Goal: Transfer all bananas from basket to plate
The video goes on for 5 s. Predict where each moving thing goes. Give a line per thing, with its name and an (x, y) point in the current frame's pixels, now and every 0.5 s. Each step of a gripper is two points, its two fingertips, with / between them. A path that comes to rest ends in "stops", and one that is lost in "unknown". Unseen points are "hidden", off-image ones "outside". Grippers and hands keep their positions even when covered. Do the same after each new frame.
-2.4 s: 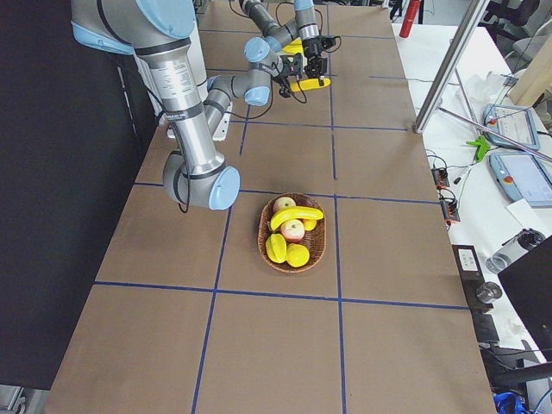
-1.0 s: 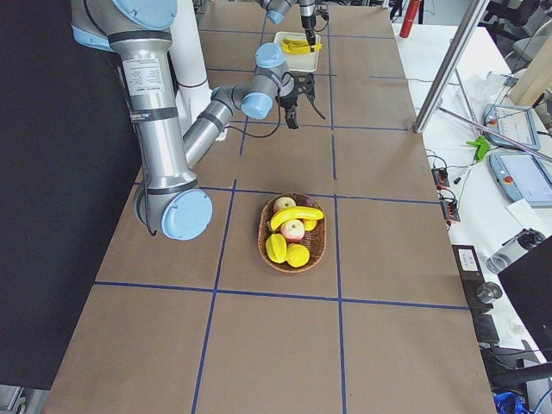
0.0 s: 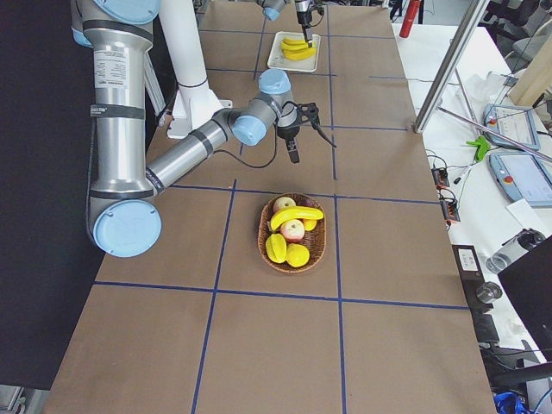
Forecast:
yellow banana: (296, 215) (296, 215) (296, 215) (296, 215) (297, 215) (298, 216) (304, 195) (313, 164) (322, 133) (319, 108) (306, 89)
robot's left gripper: (306, 44)/(309, 49) (305, 45)/(307, 49) (305, 46)/(308, 50) (306, 46)/(308, 50) (306, 46)/(308, 50) (306, 47)/(309, 51) (306, 47)/(309, 51) (307, 47)/(309, 51) (312, 49)/(317, 51) (316, 56)/(324, 54) (316, 62)/(324, 59)
robot's right gripper: (292, 141)/(296, 161) (283, 176)/(287, 196) (281, 198)/(288, 218) (280, 205)/(287, 223) (280, 211)/(286, 225) (282, 216)/(286, 225) (287, 211)/(290, 219) (290, 188)/(293, 197) (307, 134)/(307, 145) (311, 90)/(310, 101) (291, 83)/(291, 92)

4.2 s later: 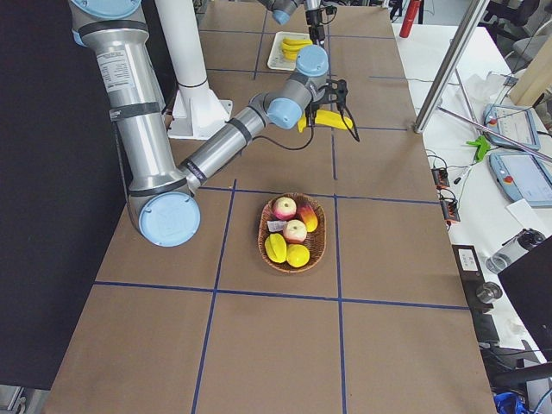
yellow banana: (326, 120) (314, 100) (304, 87) (301, 86) (298, 85) (298, 85) (298, 85) (298, 85) (306, 78) (310, 70) (304, 57)
robot's left gripper: (315, 51)/(321, 52) (317, 58)/(325, 56) (312, 66)/(321, 62) (303, 75)/(309, 70) (301, 86)/(307, 81) (297, 91)/(303, 86) (299, 93)/(302, 91) (300, 93)/(302, 91) (308, 91)/(310, 89) (322, 72)/(324, 73) (313, 53)/(314, 55)
robot's right gripper: (311, 110)/(311, 121) (304, 85)/(303, 95) (287, 82)/(287, 92) (281, 82)/(282, 91) (280, 81)/(281, 91) (280, 81)/(281, 91) (280, 80)/(281, 89) (279, 72)/(281, 92) (281, 70)/(282, 92) (288, 76)/(289, 99) (300, 94)/(301, 116)

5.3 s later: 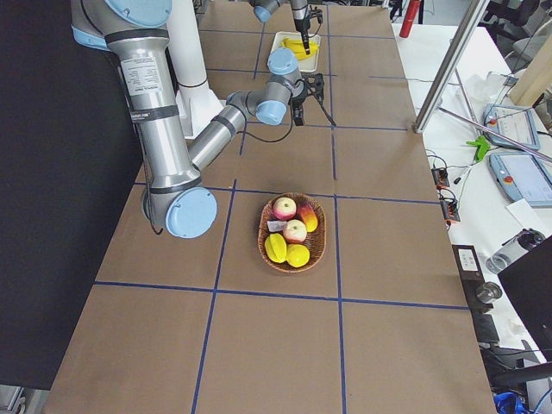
yellow banana: (300, 49) (298, 52) (297, 57) stops
robot's left gripper: (307, 52)/(307, 55) (301, 55)/(301, 59) (302, 56)/(303, 64) (303, 55)/(303, 65) (310, 41)/(309, 51) (321, 5)/(318, 15) outside/(310, 3) outside/(308, 0) stops
robot's right gripper: (301, 101)/(302, 123) (301, 104)/(302, 125) (301, 105)/(302, 126) (306, 113)/(308, 133) (314, 143)/(321, 162) (319, 191)/(328, 216) (311, 229)/(316, 258) (315, 229)/(321, 258) (311, 237)/(316, 266) (312, 248)/(316, 278) (306, 259)/(306, 291)

